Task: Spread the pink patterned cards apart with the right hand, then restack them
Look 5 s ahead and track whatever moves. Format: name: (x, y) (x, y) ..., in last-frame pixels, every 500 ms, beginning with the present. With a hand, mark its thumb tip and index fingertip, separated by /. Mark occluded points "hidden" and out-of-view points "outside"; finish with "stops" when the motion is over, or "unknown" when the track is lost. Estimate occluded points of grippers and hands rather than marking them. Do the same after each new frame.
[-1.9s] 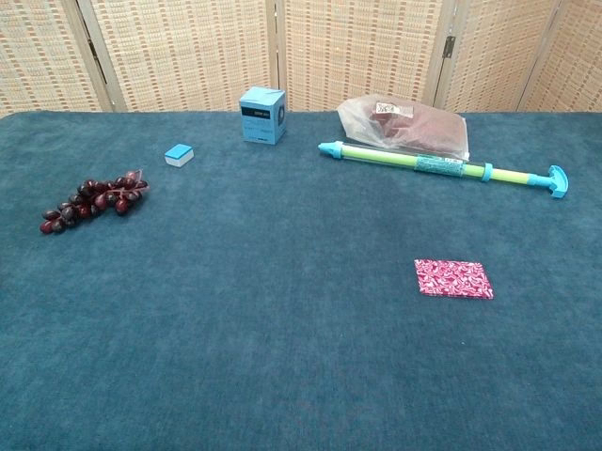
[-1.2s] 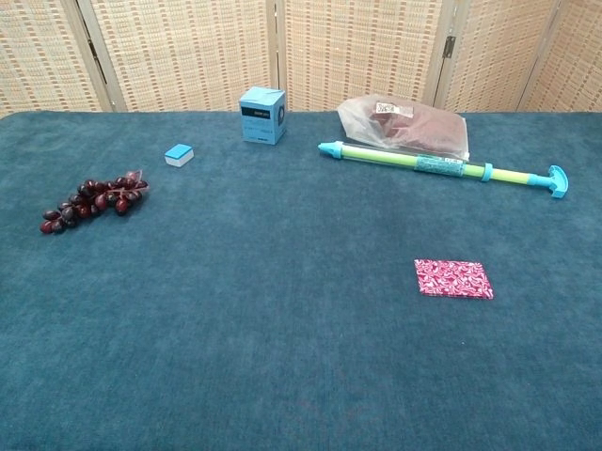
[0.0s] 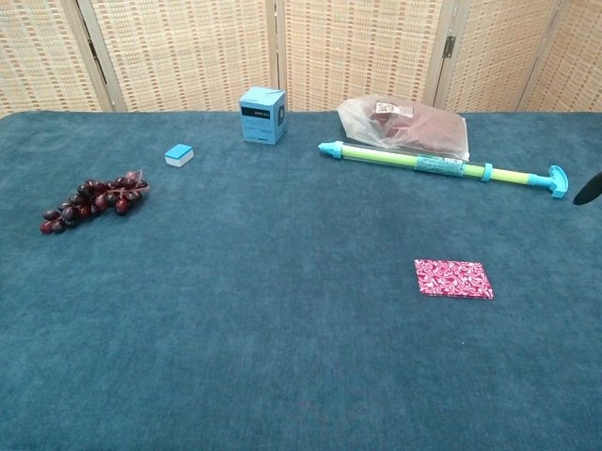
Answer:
pink patterned card: (453, 279) (453, 279) (453, 279) (453, 279) (453, 279) (453, 281) (463, 299) (465, 309) (467, 314) (470, 326) (472, 334)
right robot hand: (600, 268)/(575, 202) (572, 312)/(508, 248) (542, 321)/(476, 252) (520, 321)/(458, 258) (511, 320)/(454, 265) (510, 331)/(453, 281) (525, 350)/(462, 300) (540, 359)/(473, 305) (538, 359)/(472, 307) (538, 372)/(471, 320) (536, 354)/(471, 301)

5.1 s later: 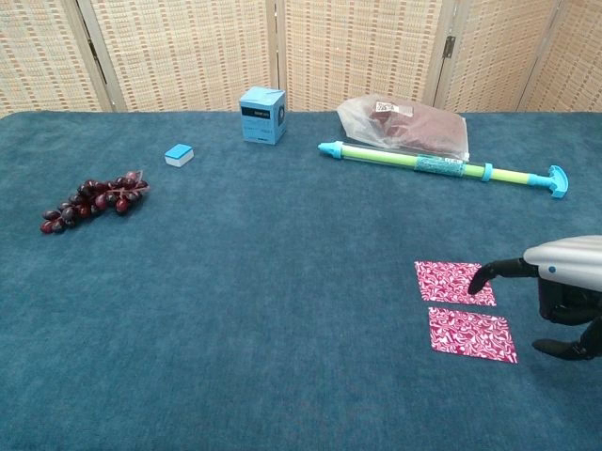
pink patterned card: (455, 283) (455, 283) (495, 289) (526, 291) (534, 292) stops
right robot hand: (534, 345)/(471, 292) (507, 333)/(452, 288) (550, 339)/(492, 291) (574, 338)/(514, 290) (570, 338)/(512, 292) (571, 340)/(509, 283) (543, 329)/(484, 261) (500, 303)/(458, 252) (480, 297)/(446, 253) (477, 301)/(444, 257) (473, 301)/(442, 260)

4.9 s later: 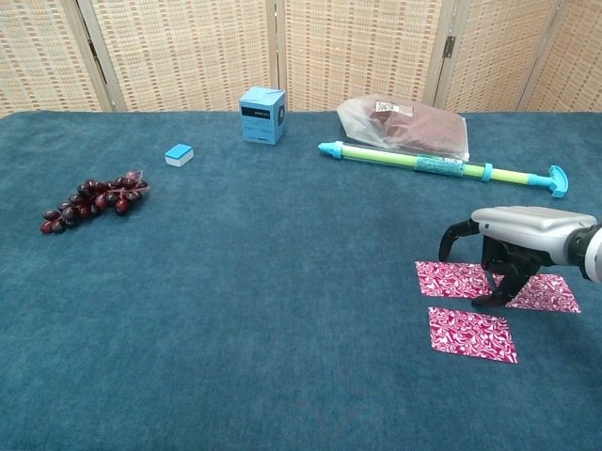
pink patterned card: (454, 280) (454, 280) (454, 282) (462, 297) (470, 324) (470, 331) stops
right robot hand: (473, 302)/(442, 259) (471, 300)/(443, 261) (472, 302)/(444, 263) (482, 319)/(451, 277) (491, 347)/(458, 301) (491, 356)/(458, 307) (492, 354)/(458, 302) (521, 339)/(484, 286) (567, 318)/(533, 267) (559, 314)/(528, 266) (551, 315)/(522, 271)

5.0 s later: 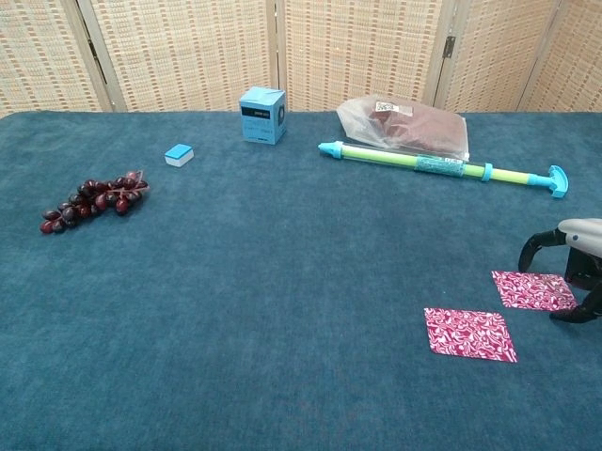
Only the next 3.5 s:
pink patterned card: (535, 292) (532, 289) (528, 285) (492, 303) (472, 323) (472, 330) (473, 334) (474, 337)
right robot hand: (551, 315)/(522, 271) (546, 311)/(520, 270) (540, 305)/(515, 266) (508, 326)/(477, 283) (490, 347)/(459, 300) (492, 350)/(462, 300) (505, 330)/(474, 277) (514, 319)/(481, 263)

